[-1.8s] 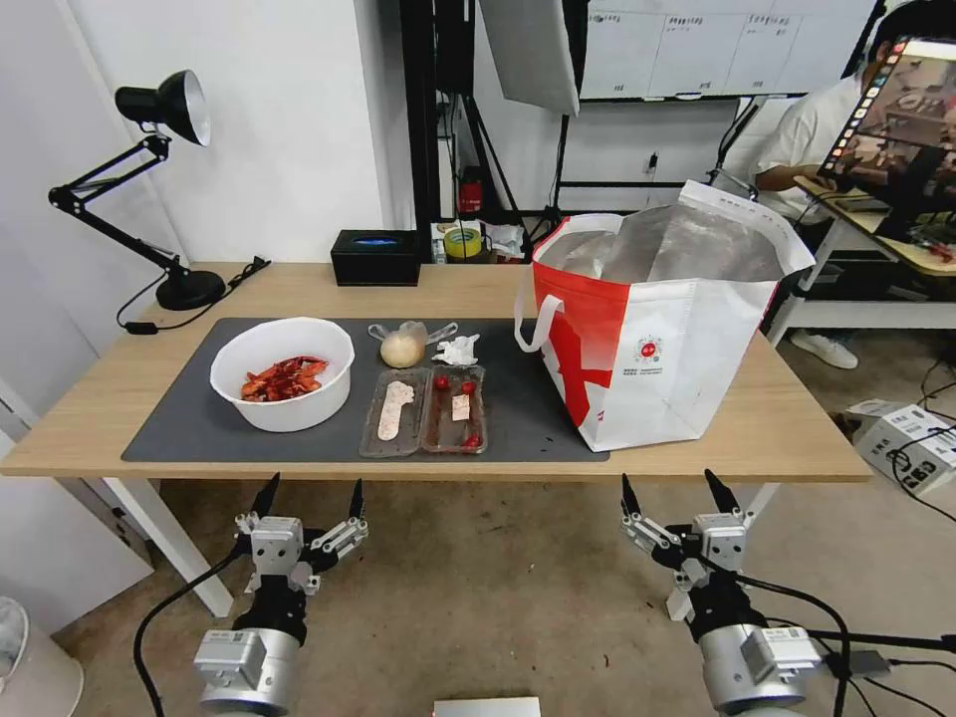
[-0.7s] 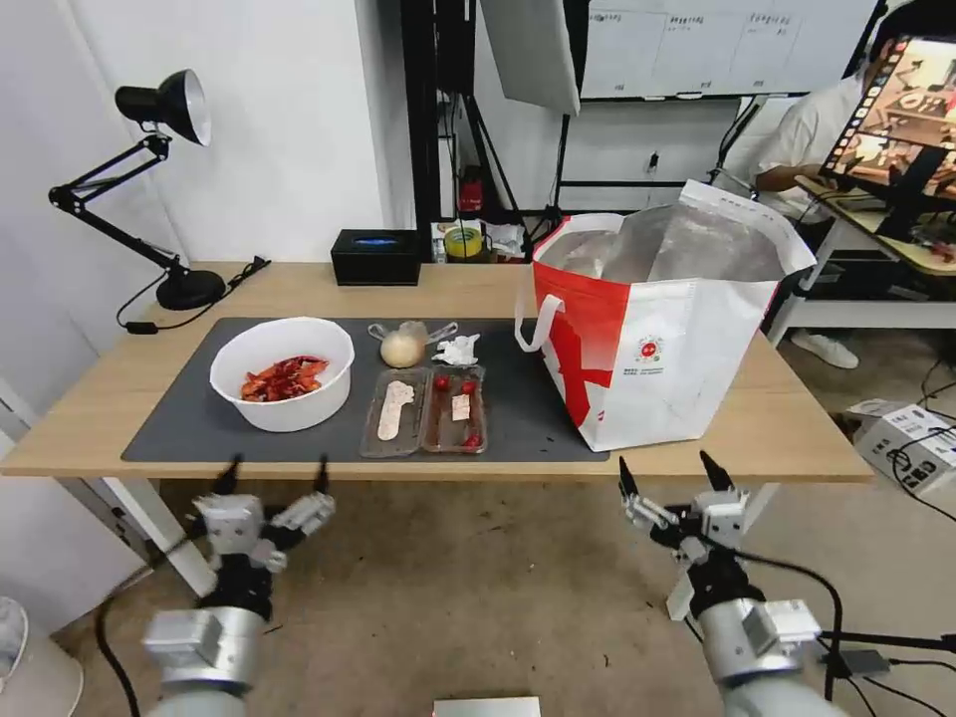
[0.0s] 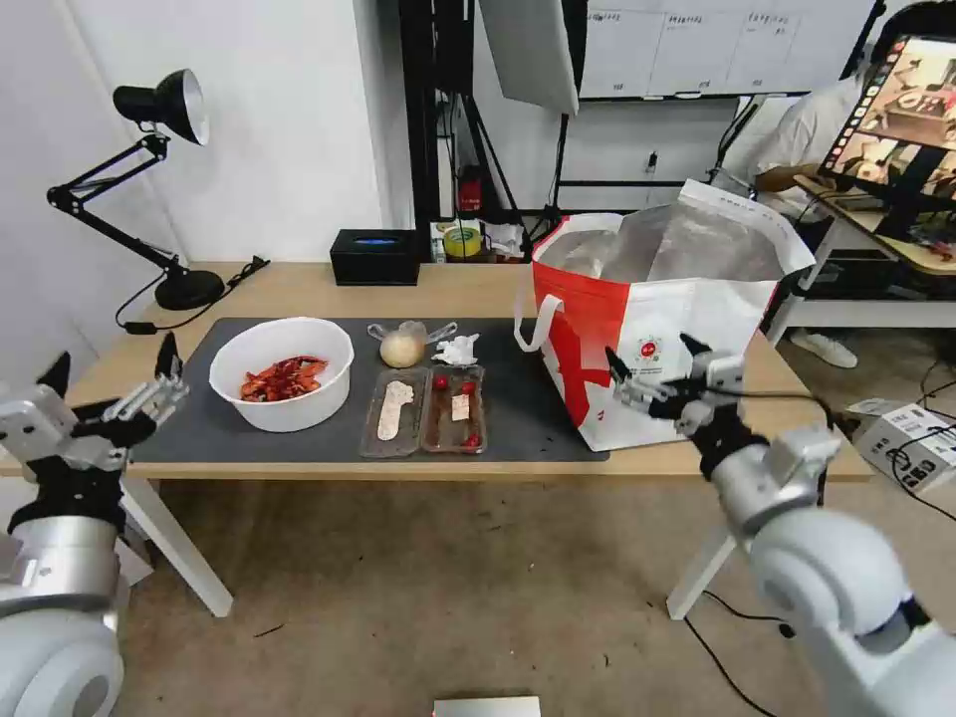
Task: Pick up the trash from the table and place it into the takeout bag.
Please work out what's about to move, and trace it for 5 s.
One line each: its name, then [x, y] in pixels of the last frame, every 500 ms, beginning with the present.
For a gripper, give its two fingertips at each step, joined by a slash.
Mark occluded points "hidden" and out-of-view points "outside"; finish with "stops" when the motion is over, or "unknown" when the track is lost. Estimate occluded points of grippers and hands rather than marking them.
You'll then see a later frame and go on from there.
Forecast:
robot's left gripper: [68, 361]/[171, 338] [75, 377]/[176, 354] [90, 393]/[188, 372] [134, 438]/[224, 418] [189, 468]/[270, 457] [205, 471]/[284, 461] [219, 477]/[291, 458] [325, 483]/[352, 430] [351, 485]/[373, 431] [355, 472]/[375, 420] [374, 471]/[396, 421]
robot's right gripper: [683, 336]/[609, 350] [669, 319]/[598, 337] [664, 336]/[595, 352] [655, 390]/[589, 403] [662, 414]/[596, 425] [671, 424]/[604, 433] [670, 427]/[602, 436] [669, 429]/[601, 438] [658, 429]/[591, 437] [637, 428]/[572, 438] [636, 429]/[572, 439]

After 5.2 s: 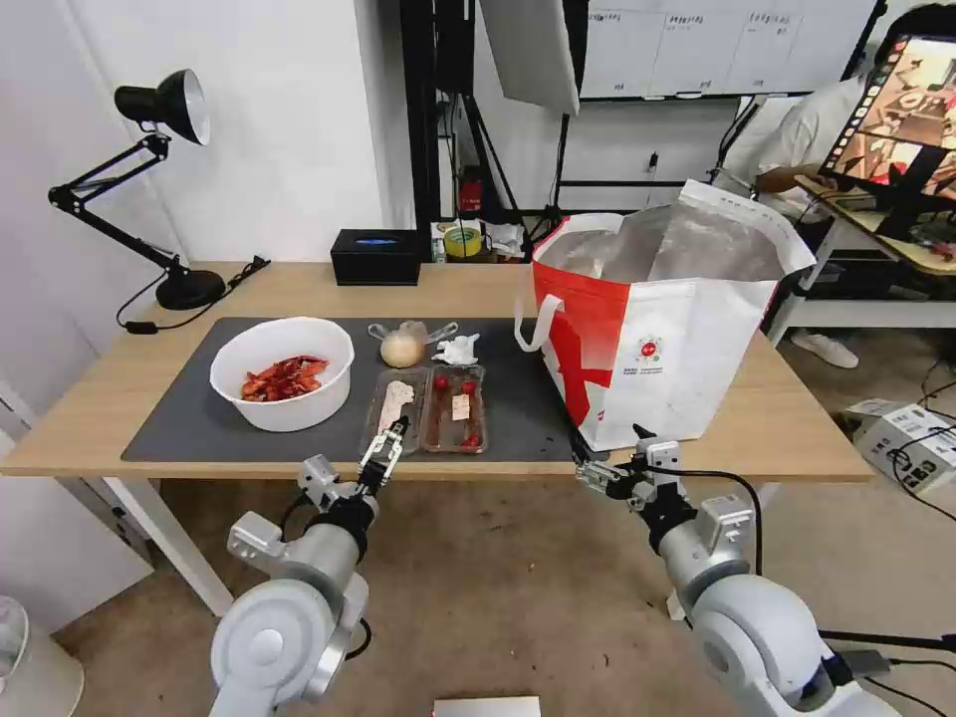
clear plastic clamshell box: [424, 411] [424, 411] [424, 411] [424, 410] [424, 409] [430, 405] [438, 400] [447, 402] [452, 405] stops
robot's left gripper: [386, 468]/[408, 418] [397, 459]/[419, 410] [407, 463]/[430, 415] [407, 461]/[430, 414] [407, 457]/[429, 409] [403, 452]/[423, 403] [391, 419]/[406, 370] [410, 405]/[426, 358] [427, 401]/[452, 359] [415, 382]/[466, 388] [437, 388]/[462, 408]
robot's right gripper: [637, 430]/[572, 440] [638, 432]/[574, 441] [640, 431]/[576, 440] [641, 432]/[576, 441] [643, 435]/[578, 443] [642, 436]/[578, 445] [641, 437]/[577, 446] [648, 436]/[583, 445] [655, 433]/[587, 440] [638, 414]/[575, 416] [591, 396]/[534, 400]

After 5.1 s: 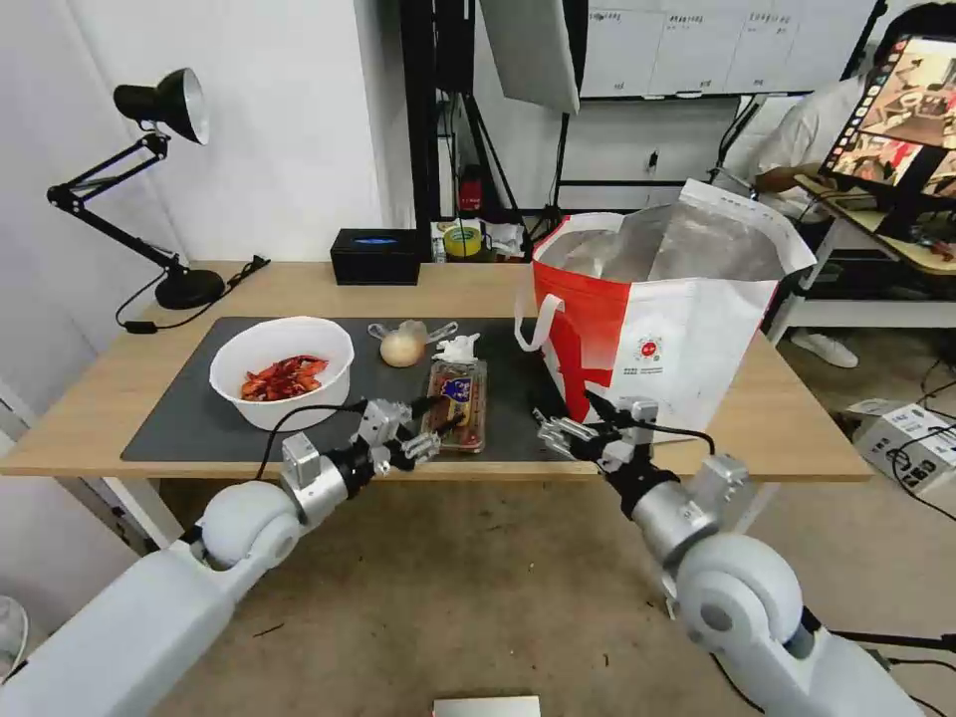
clear plastic clamshell box: [454, 405] [454, 405] [454, 405] [454, 405] [453, 405] [452, 405] [450, 405] [446, 407] [444, 408] [439, 390] [432, 341]
robot's left gripper: [447, 405]/[465, 423] [460, 420]/[460, 420] [454, 416]/[454, 417] [452, 425]/[452, 425] [449, 427]/[449, 427] [450, 426]/[450, 427] [450, 425]/[450, 425] [447, 430]/[447, 430] [444, 429]/[444, 429] [422, 421]/[422, 421] [345, 426]/[357, 434]
robot's right gripper: [582, 396]/[527, 397] [552, 394]/[500, 389] [527, 396]/[477, 384] [505, 398]/[457, 381] [504, 395]/[454, 377] [487, 409]/[438, 391] [474, 411]/[424, 393] [465, 415]/[431, 404] [456, 417]/[447, 415] [452, 412]/[451, 412] [441, 356]/[440, 356]

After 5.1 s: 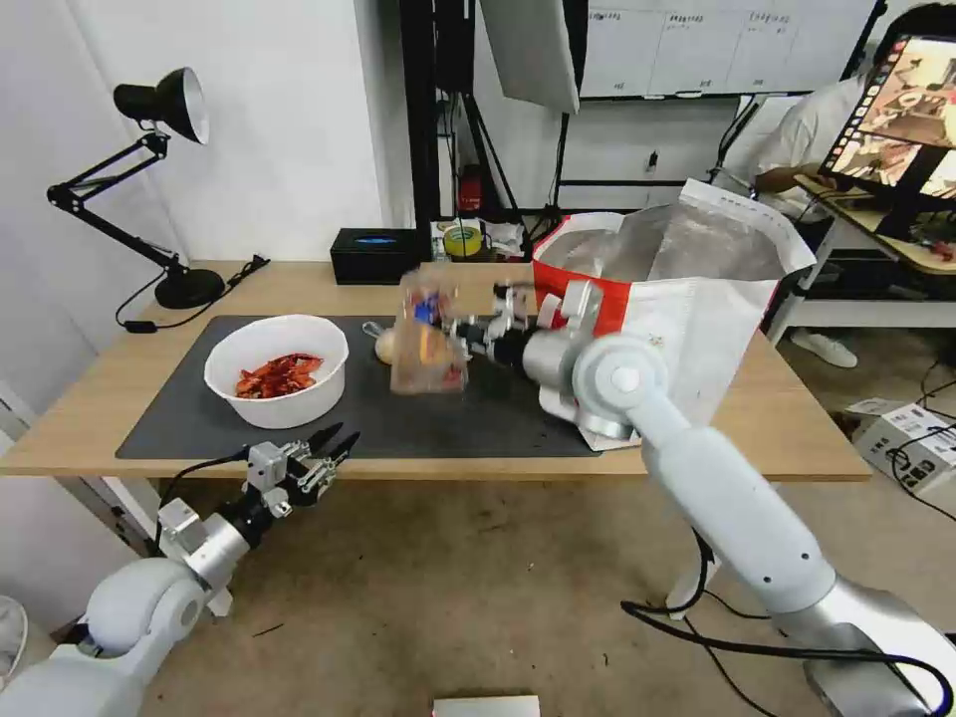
clear plastic clamshell box: [430, 332] [536, 160] hidden hidden hidden hidden hidden hidden hidden hidden hidden
robot's left gripper: [341, 426]/[357, 436] [335, 423]/[379, 448] [344, 424]/[394, 452] [344, 425]/[394, 452] [341, 416]/[392, 444] [298, 401]/[352, 427] [247, 434]/[307, 457] [189, 467]/[256, 484] [195, 477]/[261, 492] [203, 475]/[267, 491] [207, 474]/[271, 490]
robot's right gripper: [437, 333]/[437, 333] [548, 156]/[548, 155] [642, 186]/[642, 186] [652, 226]/[636, 219] [674, 227]/[626, 208] [621, 215]/[556, 235] [608, 319]/[546, 351] [637, 414]/[575, 435] [641, 457]/[578, 473] [635, 476]/[572, 493] [632, 471]/[569, 488]

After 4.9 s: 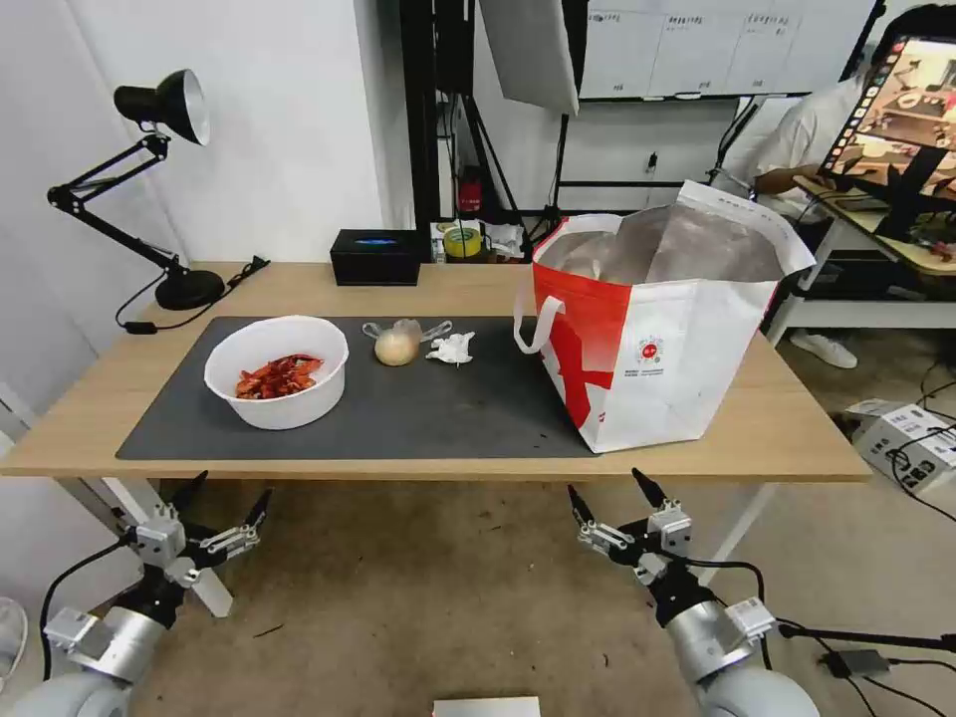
crumpled white tissue: [451, 348] [451, 348] [451, 348] [451, 348] [451, 348] [451, 348] [451, 348] [448, 346] [441, 341] [483, 281] [560, 185]
robot's left gripper: [206, 475]/[270, 491] [224, 463]/[286, 481] [223, 460]/[285, 479] [209, 466]/[273, 483] [206, 470]/[270, 486] [210, 471]/[274, 487] [213, 470]/[276, 486] [213, 468]/[276, 485] [216, 468]/[279, 484] [219, 466]/[282, 483] [224, 461]/[287, 481]
robot's right gripper: [634, 474]/[571, 490] [584, 418]/[522, 444] [531, 382]/[473, 411] [480, 343]/[423, 363] [469, 336]/[415, 347] [484, 335]/[433, 344] [481, 347]/[431, 353] [467, 353]/[439, 356] [454, 355]/[453, 355] [442, 305]/[442, 305] [539, 184]/[539, 184]

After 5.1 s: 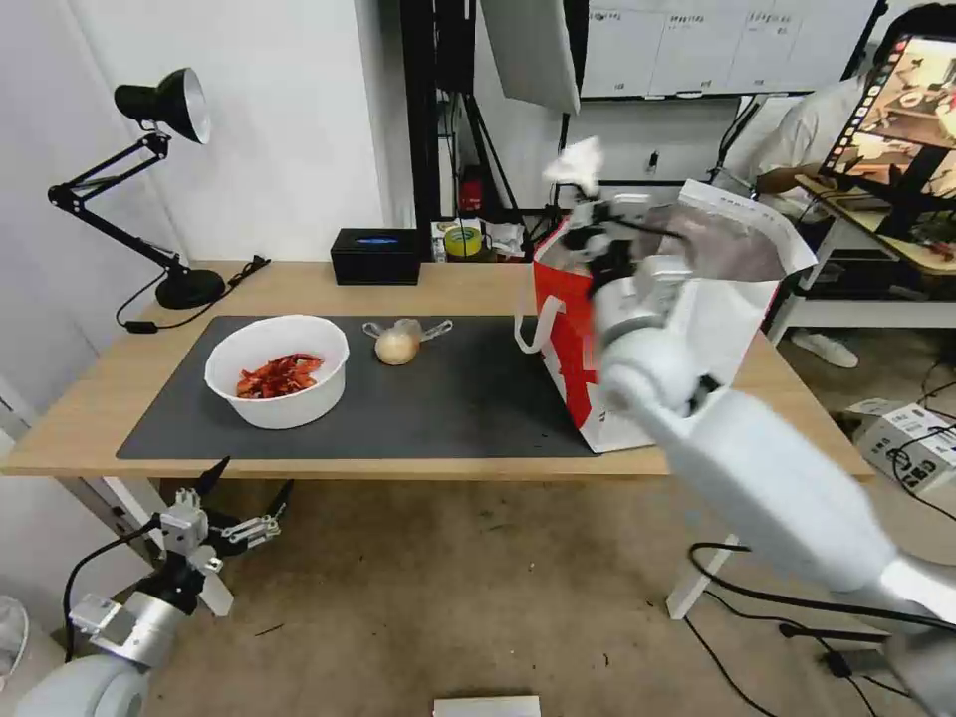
crumpled white tissue: [575, 166] [618, 193] hidden hidden hidden hidden hidden hidden hidden hidden hidden
robot's left gripper: [227, 461]/[290, 481] [246, 462]/[308, 485] [244, 461]/[307, 484] [247, 460]/[309, 482] [232, 462]/[296, 482] [206, 476]/[274, 494] [195, 478]/[263, 496] [195, 481]/[263, 498] [190, 481]/[259, 497] stops
robot's right gripper: [575, 178]/[575, 178] [625, 203]/[618, 203] [664, 200]/[617, 196] [652, 205]/[582, 206] [575, 305]/[511, 332] [594, 394]/[532, 421] [604, 470]/[542, 492] [606, 485]/[543, 506] [582, 455]/[520, 474] [527, 398]/[468, 417] [479, 358]/[424, 371]

